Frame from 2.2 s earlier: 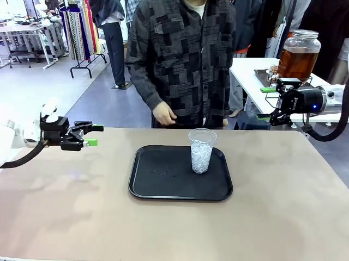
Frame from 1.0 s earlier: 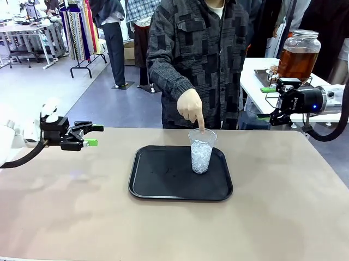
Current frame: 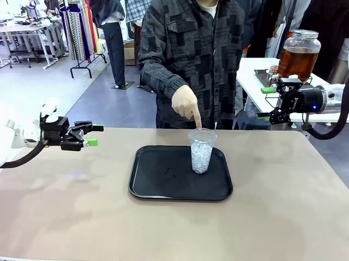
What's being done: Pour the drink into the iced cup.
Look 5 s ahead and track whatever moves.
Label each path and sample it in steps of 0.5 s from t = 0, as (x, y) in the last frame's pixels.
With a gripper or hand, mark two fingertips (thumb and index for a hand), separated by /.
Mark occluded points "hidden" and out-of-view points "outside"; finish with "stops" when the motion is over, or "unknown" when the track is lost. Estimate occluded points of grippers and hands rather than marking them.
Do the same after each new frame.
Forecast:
hand on the left: (193, 115)/(200, 129) (189, 116)/(197, 130) (189, 116)/(198, 130) (189, 115)/(198, 129) (188, 116)/(198, 130) (189, 116)/(199, 130) (189, 116)/(198, 130) (190, 116)/(199, 130) (190, 118)/(199, 132) (181, 105)/(185, 111) outside
robot's right gripper: (258, 115)/(262, 91) (254, 109)/(258, 96) (253, 109)/(257, 99) (252, 104)/(257, 103) (246, 115)/(248, 129) (239, 129)/(242, 143) (240, 127)/(242, 142) (232, 132)/(235, 147) (220, 139)/(223, 153) (212, 141)/(215, 155) (209, 142)/(212, 157)

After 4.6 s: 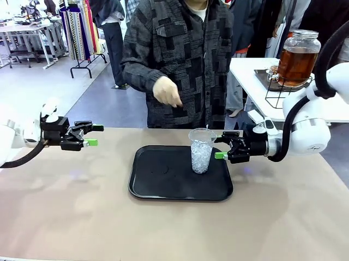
clear plastic cup with ice: (202, 151) (202, 151) (202, 151) (202, 151) (201, 150) (200, 149) (200, 146) (208, 98) (209, 92) stops
hand on the left: (179, 102)/(182, 106) outside outside outside outside outside outside outside outside (187, 94)/(185, 101) (204, 79)/(211, 78)
robot's right gripper: (211, 141)/(214, 155) (209, 143)/(212, 157) (204, 142)/(207, 156) (200, 144)/(202, 158) (196, 144)/(198, 158) (194, 146)/(195, 155) (194, 141)/(195, 150) (201, 94)/(203, 101) (203, 89)/(205, 95) stops

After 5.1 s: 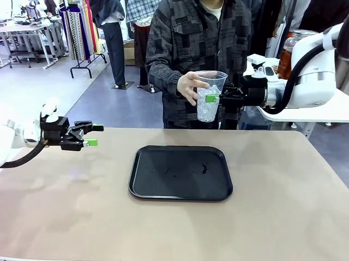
clear plastic cup with ice: (209, 95) (209, 95) (209, 95) (209, 94) (207, 92) (205, 90) (204, 89) (205, 90) (210, 93) (224, 94) (239, 95)
hand on the left: (207, 76)/(216, 74) (210, 76)/(218, 76) (210, 75)/(219, 75) (210, 74)/(218, 74) (208, 72)/(216, 72) (204, 70)/(213, 70) (202, 69)/(206, 67) (203, 71)/(203, 65) (210, 73)/(215, 66) (232, 71)/(240, 66) (254, 69)/(264, 67)
robot's right gripper: (203, 91)/(205, 97) (203, 91)/(205, 97) (203, 90)/(205, 96) (203, 90)/(205, 97) (216, 90)/(220, 98) (236, 109)/(241, 120) (246, 121)/(252, 133) stops

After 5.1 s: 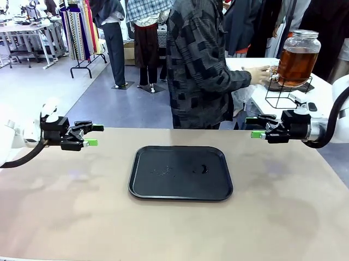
clear plastic cup with ice: (242, 96) (254, 92) (264, 89) (264, 88) (264, 88) (264, 88) (264, 88) (264, 88) (264, 88) (261, 90) (252, 90)
hand on the left: (258, 69)/(269, 67) (268, 67)/(275, 64) (276, 66)/(279, 62) (279, 65)/(282, 64) (280, 66)/(284, 65) (280, 66)/(284, 65) (280, 66)/(284, 65) (279, 66)/(283, 64) (276, 66)/(279, 63) (277, 62)/(282, 61) (277, 65)/(282, 66)

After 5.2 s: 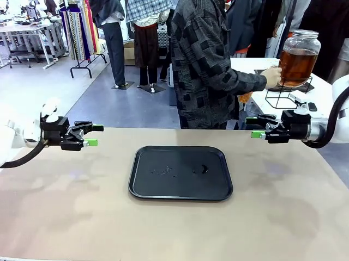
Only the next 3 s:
clear plastic cup with ice: (246, 90) (257, 67) hidden hidden hidden hidden hidden
hand on the left: (276, 69)/(281, 70) (256, 95)/(260, 97) (243, 104)/(241, 108) (239, 107)/(236, 111) (238, 109)/(235, 112) (240, 110)/(236, 113) (244, 108)/(241, 111)
hand on the right: outside (260, 64)/(263, 59) (275, 68)/(280, 63) (276, 69)/(282, 65) (274, 70)/(279, 66) outside outside

